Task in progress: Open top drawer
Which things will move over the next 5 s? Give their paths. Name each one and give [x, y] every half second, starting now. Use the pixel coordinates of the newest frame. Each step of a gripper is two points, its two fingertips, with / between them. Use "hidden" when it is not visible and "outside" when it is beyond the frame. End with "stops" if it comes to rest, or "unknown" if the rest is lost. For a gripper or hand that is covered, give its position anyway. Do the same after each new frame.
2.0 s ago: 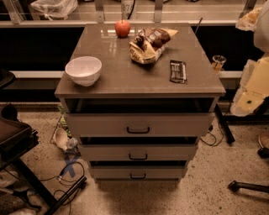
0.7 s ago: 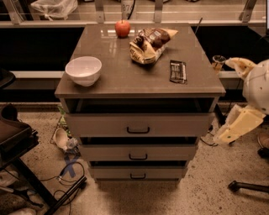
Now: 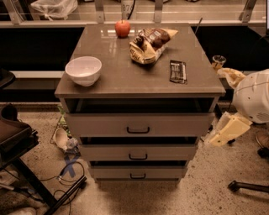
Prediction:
grey top drawer: [139, 118] [139, 118] [139, 118] [139, 118] [139, 118] [139, 118] [139, 119] [139, 123] [139, 124] stops
robot gripper: [218, 72]/[208, 143] [199, 88]/[190, 157] [183, 100]/[177, 163] [170, 109]/[165, 164] [165, 109]/[161, 159] [165, 108]/[160, 151] [163, 112]/[158, 145] [164, 123]/[162, 142] [163, 125]/[162, 139] [163, 127]/[163, 136] [162, 130]/[162, 137]

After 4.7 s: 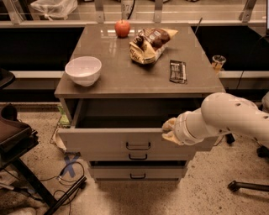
grey top drawer: [139, 126] [139, 127] [139, 127] [139, 127] [139, 127] [139, 128] [139, 130] [139, 131] [140, 132] [140, 135] [140, 136]
robot gripper: [163, 128]/[163, 135] [162, 132]/[162, 137] [163, 128]/[162, 143] [165, 122]/[162, 150] [166, 116]/[162, 158] [164, 127]/[161, 148] [163, 134]/[161, 147] [163, 138]/[162, 149] [164, 140]/[164, 149] [166, 146]/[165, 155] [168, 148]/[167, 156]

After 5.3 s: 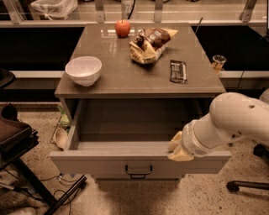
grey top drawer: [140, 136] [140, 137] [140, 137] [140, 137] [140, 137] [140, 137] [140, 137] [140, 137] [140, 139] [140, 143] [140, 148]
robot gripper: [169, 149]/[169, 157] [169, 149]/[169, 158] [169, 149]/[169, 158] [174, 126]/[175, 173] [172, 121]/[175, 160] [180, 119]/[181, 136] [189, 123]/[189, 128] [186, 139]/[187, 143] [182, 148]/[183, 152] [183, 155]/[184, 159] [185, 159]/[186, 164]

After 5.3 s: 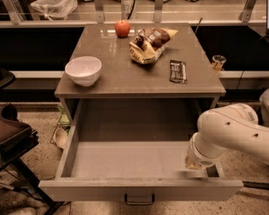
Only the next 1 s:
robot gripper: [186, 162]/[187, 167] [186, 159]/[188, 169] [185, 152]/[190, 176]

